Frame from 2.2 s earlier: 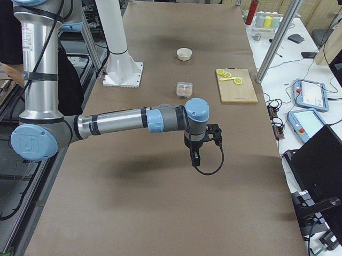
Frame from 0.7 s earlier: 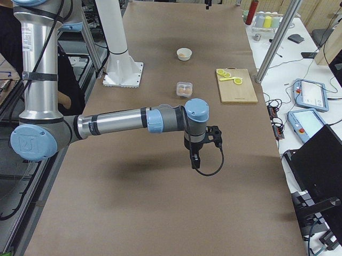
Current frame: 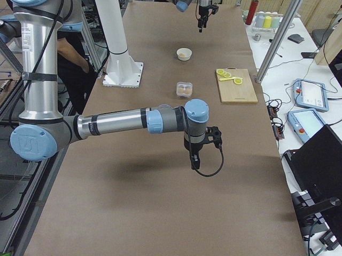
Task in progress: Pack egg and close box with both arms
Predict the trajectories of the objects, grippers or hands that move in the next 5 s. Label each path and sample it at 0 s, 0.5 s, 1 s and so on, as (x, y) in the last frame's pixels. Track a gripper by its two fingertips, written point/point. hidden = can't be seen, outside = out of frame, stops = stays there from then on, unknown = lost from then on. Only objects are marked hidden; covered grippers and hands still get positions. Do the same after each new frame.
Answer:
brown egg: (182, 55) (182, 55) (182, 55) (182, 55) (182, 55) (182, 55) (182, 55) (182, 55) (184, 54) (186, 52) (193, 54)
robot's left gripper: (202, 31)/(198, 36) (193, 42)/(188, 47) (188, 48)/(183, 52) (186, 51)/(181, 55) (185, 53)/(180, 56) (184, 54)/(180, 57) (183, 55)/(179, 58) (182, 56)/(178, 59) (182, 56)/(179, 58) (186, 53)/(183, 55) (193, 54)/(190, 56)

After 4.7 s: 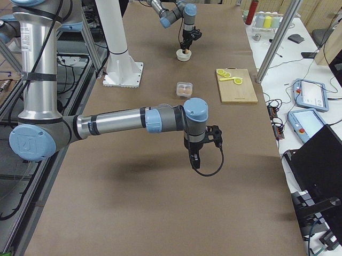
brown egg: (186, 52) (196, 55) (195, 64) (193, 69) (190, 73) (188, 77) (187, 78) (186, 79) (186, 85) stops
robot's left gripper: (189, 52)/(186, 54) (195, 56)/(193, 58) (196, 66)/(195, 67) (192, 73)/(190, 74) (187, 78)/(186, 78) (188, 79)/(187, 80) (189, 80)/(187, 81) (186, 81)/(185, 82) (185, 81)/(184, 83) (186, 79)/(184, 81) (189, 70)/(186, 71)

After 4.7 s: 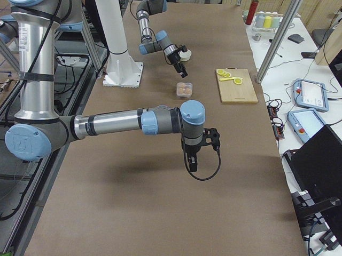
robot's left gripper: (187, 77)/(184, 79) (191, 65)/(188, 66) (203, 44)/(199, 46) (215, 21)/(211, 24) (222, 3)/(218, 6) outside outside outside outside outside outside
robot's right gripper: (189, 152)/(192, 170) (189, 152)/(192, 170) (192, 147)/(195, 165) (198, 138)/(203, 155) (199, 134)/(205, 151) (197, 133)/(203, 149) (193, 124)/(198, 140) (184, 118)/(187, 125) (177, 107)/(179, 111) (178, 99)/(180, 103) (184, 95)/(186, 99)

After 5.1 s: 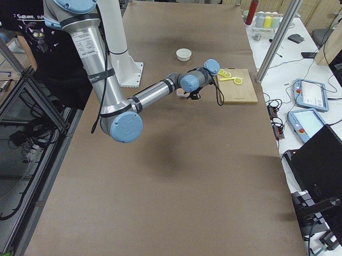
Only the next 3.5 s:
robot's right gripper: (184, 95)/(187, 99) (188, 94)/(190, 97) (184, 85)/(187, 88) (181, 84)/(184, 87) (185, 80)/(189, 85) (201, 87)/(209, 99) (212, 113)/(218, 128) (215, 131)/(219, 146)

